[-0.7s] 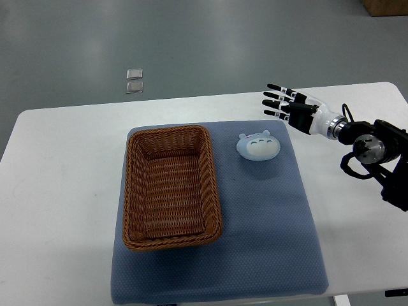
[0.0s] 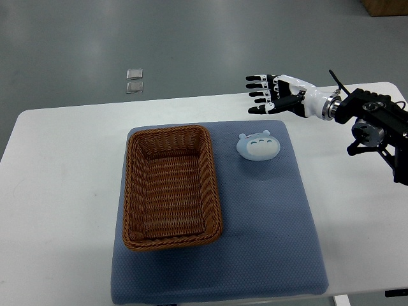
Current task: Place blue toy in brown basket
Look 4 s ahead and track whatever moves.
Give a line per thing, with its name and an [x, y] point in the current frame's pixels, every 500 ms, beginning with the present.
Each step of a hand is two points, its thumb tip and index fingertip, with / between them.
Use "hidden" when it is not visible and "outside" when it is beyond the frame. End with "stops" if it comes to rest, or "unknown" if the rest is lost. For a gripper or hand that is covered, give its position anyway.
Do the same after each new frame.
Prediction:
blue plush toy: [258, 147] [258, 147] [258, 147] [256, 144] [247, 129] [194, 154] [162, 173] [165, 185] [167, 196]
black and white robot hand: [249, 111]/[247, 78] [257, 134]/[242, 102] [265, 157]/[238, 126] [264, 156]/[244, 133] [252, 135]/[242, 115] [202, 158]/[183, 140] [182, 162]/[159, 145] [207, 139]/[186, 119] [232, 116]/[212, 92]

